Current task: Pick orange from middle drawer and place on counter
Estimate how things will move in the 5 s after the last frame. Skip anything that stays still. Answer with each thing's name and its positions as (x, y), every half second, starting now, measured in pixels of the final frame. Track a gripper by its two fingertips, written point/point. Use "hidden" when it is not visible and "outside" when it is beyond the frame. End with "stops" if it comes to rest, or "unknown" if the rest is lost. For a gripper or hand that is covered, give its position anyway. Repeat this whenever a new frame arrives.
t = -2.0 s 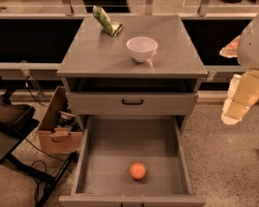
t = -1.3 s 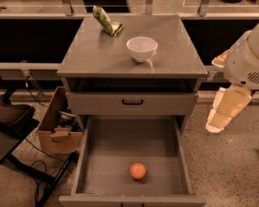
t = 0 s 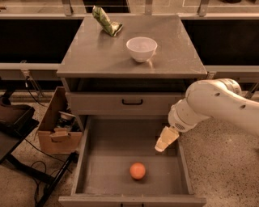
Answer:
robot gripper: (158, 150)/(172, 108) (149, 159)/(162, 118) (143, 166)/(154, 127) (139, 172)/(148, 136) (139, 179)/(146, 144) (140, 183)/(145, 148) (136, 185)/(140, 149) (125, 185)/(129, 155) (125, 187)/(129, 152) (127, 188)/(131, 152) (136, 189)/(136, 153)

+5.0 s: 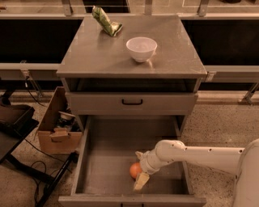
orange: (138, 171) (137, 171) (137, 172) (138, 167) (143, 151) (153, 132) (176, 107) (195, 89) (196, 84) (194, 76) (186, 63)
robot gripper: (136, 189)/(136, 153) (130, 185)/(132, 159) (129, 183)/(130, 163) (130, 177)/(131, 158) (133, 160)/(135, 142) (142, 140)/(145, 123) (163, 113)/(167, 98) (179, 94)/(186, 79) (180, 90)/(186, 76) (179, 81)/(185, 69) (172, 66)/(180, 56)

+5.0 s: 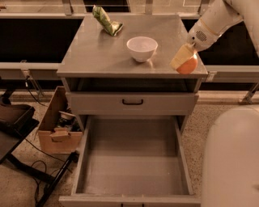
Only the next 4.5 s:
orange: (186, 63) (189, 45) (193, 28) (192, 30) (186, 34) (177, 38) (167, 40) (164, 41) stops
robot gripper: (172, 66)/(180, 56) (174, 47)/(182, 38) (177, 28)/(185, 19) (177, 30)/(184, 21) (173, 32)/(179, 24) (166, 34)/(172, 28) (157, 36)/(163, 30) (154, 36)/(160, 31) (152, 37)/(160, 31) (150, 37)/(160, 30)

